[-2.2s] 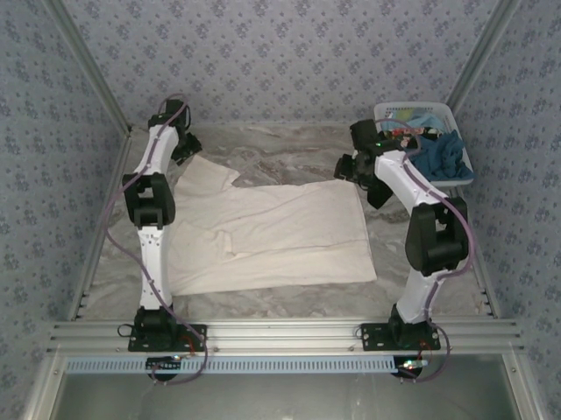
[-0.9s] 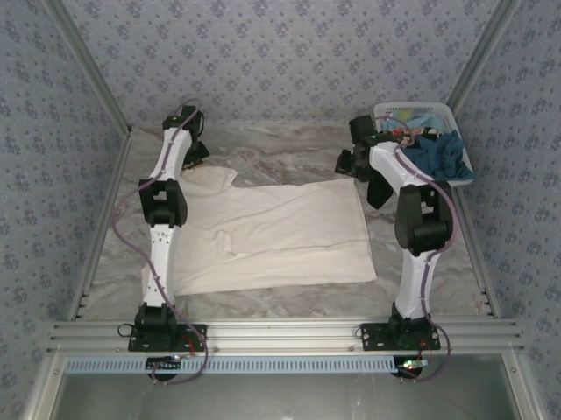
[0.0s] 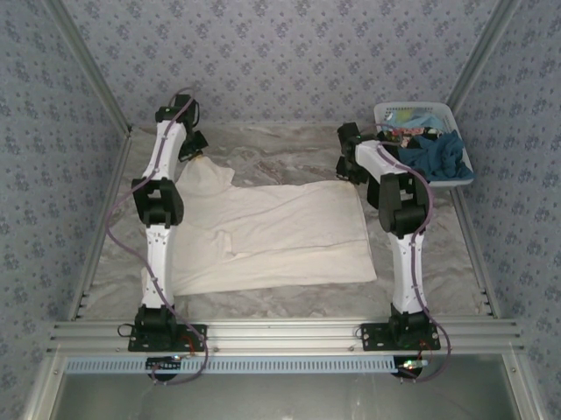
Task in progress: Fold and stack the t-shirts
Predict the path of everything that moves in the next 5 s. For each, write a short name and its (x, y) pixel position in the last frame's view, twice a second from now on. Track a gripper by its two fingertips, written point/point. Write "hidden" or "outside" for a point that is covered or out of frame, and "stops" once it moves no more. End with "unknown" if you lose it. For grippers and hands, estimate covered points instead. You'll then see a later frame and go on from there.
cream t-shirt: (259, 234) (258, 234) (259, 244) (259, 254) (260, 256) (260, 257) (260, 257) (259, 258) (256, 253) (255, 244) (259, 241)
robot's left gripper: (195, 157)/(195, 157) (184, 163)/(185, 163) (168, 206)/(169, 206) (161, 250)/(161, 249) (162, 267)/(163, 267) (161, 270)/(161, 270) (153, 275)/(153, 275) (164, 253)/(171, 247) (178, 238)/(180, 236) (152, 216)/(157, 212) (166, 204)/(178, 198)
robot's right gripper: (349, 179)/(353, 181) (352, 178)/(353, 178) (360, 197)/(361, 197) (366, 228)/(366, 228) (367, 231)/(368, 231) (370, 236)/(370, 236) (368, 238)/(370, 238) (360, 229)/(368, 231) (345, 228)/(352, 230) (353, 220)/(360, 222) (341, 211)/(351, 213)

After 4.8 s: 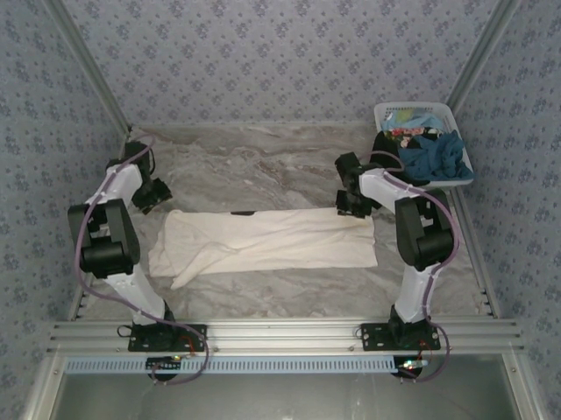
robot's left gripper: (153, 209)/(165, 201) (172, 208)/(183, 206) (170, 211)/(179, 210) (170, 209)/(183, 207) (175, 213)/(178, 213) (158, 214)/(159, 213) (141, 215)/(148, 206) (158, 215)/(164, 203) (166, 209)/(177, 199) (165, 207)/(179, 206) (166, 205)/(181, 206)

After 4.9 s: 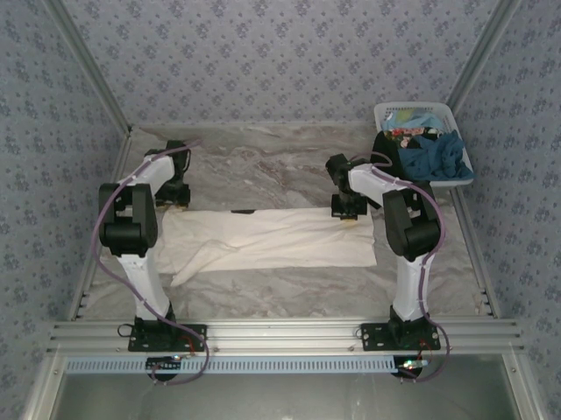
robot's left gripper: (165, 206)/(179, 207) (168, 207)/(185, 210) (161, 209)/(170, 209) (156, 212)/(156, 211) (153, 211)/(162, 201) (164, 219)/(166, 216) (150, 214)/(150, 214) (142, 215)/(148, 207) (166, 243)/(174, 234) (207, 242)/(219, 237) (221, 247)/(221, 247)
robot's right gripper: (349, 219)/(350, 219) (349, 219)/(350, 219) (350, 219)/(350, 219) (351, 219)/(351, 219) (351, 219)/(351, 219) (351, 219)/(351, 219) (351, 218)/(351, 218) (351, 215)/(351, 215) (317, 203)/(328, 203) (304, 211)/(313, 211) (310, 211)/(318, 212)

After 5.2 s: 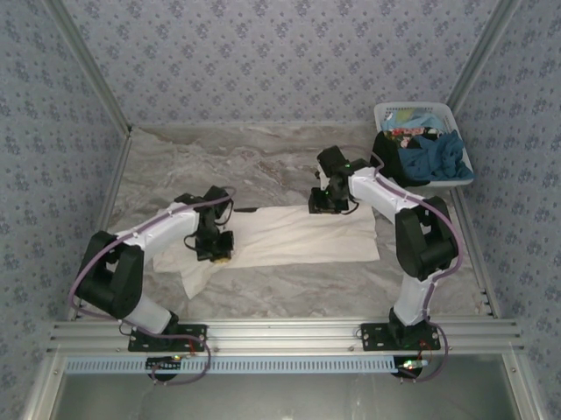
robot's left gripper: (224, 260)/(225, 260) (192, 258)/(204, 251) (173, 259)/(181, 252) (176, 254)/(176, 253) (168, 227)/(168, 227) (162, 223)/(163, 223) (158, 211)/(158, 211) (145, 216)/(157, 211) (147, 195)/(161, 186) (157, 202)/(170, 194) (156, 193)/(170, 185)
robot's right gripper: (313, 211)/(322, 212) (316, 214)/(324, 214) (316, 213)/(325, 213) (316, 212)/(325, 213) (316, 212)/(325, 213) (325, 216)/(334, 217) (342, 227)/(351, 228) (344, 225)/(353, 226) (341, 217)/(351, 218) (342, 213)/(352, 214) (342, 205)/(353, 206)

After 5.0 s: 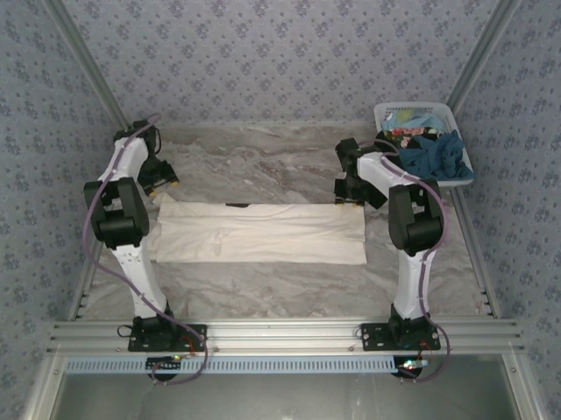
cream t-shirt: (257, 233) (257, 233) (256, 231) (261, 231) (262, 231) (271, 218) (294, 219) stops
robot's left gripper: (157, 193)/(172, 186) (166, 203)/(172, 201) (153, 203)/(153, 203) (147, 208)/(156, 201) (190, 225)/(195, 219) (207, 202)/(211, 197) (265, 161)/(270, 156) (270, 152)/(281, 142) (266, 249)/(279, 243) (263, 302)/(277, 295) (276, 301)/(277, 301)
robot's right gripper: (342, 204)/(354, 205) (347, 206)/(355, 206) (355, 205)/(355, 205) (355, 205)/(361, 205) (343, 204)/(350, 205) (352, 223)/(360, 225) (331, 269)/(339, 271) (315, 264)/(327, 270) (340, 256)/(352, 263) (342, 282)/(357, 287) (337, 286)/(352, 291)

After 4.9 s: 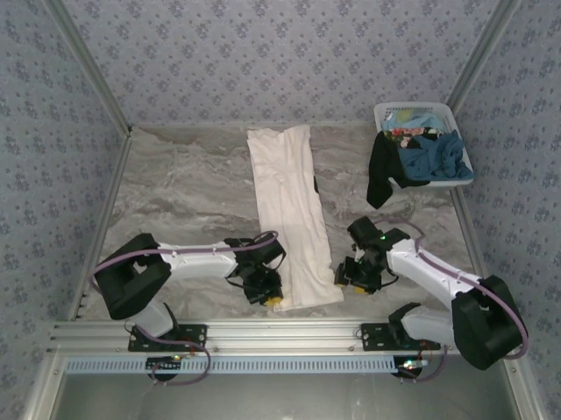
cream t-shirt: (292, 221) (290, 221) (288, 221) (287, 218) (285, 206) (284, 190) (284, 185) (284, 185) (283, 185) (283, 199) (284, 220)
robot's left gripper: (275, 303)/(278, 301) (265, 301)/(266, 300) (261, 302)/(262, 301) (260, 300)/(261, 300) (258, 269)/(258, 268) (258, 219)/(259, 219) (254, 190)/(262, 183) (242, 217)/(250, 210) (252, 245)/(260, 237) (259, 233)/(260, 233) (254, 253)/(254, 252)
robot's right gripper: (339, 285)/(355, 290) (331, 291)/(342, 295) (319, 295)/(333, 300) (327, 300)/(328, 300) (316, 263)/(316, 263) (315, 215)/(316, 216) (307, 178)/(316, 184) (319, 193)/(333, 202) (312, 228)/(328, 236) (314, 230)/(315, 230) (314, 248)/(315, 248)

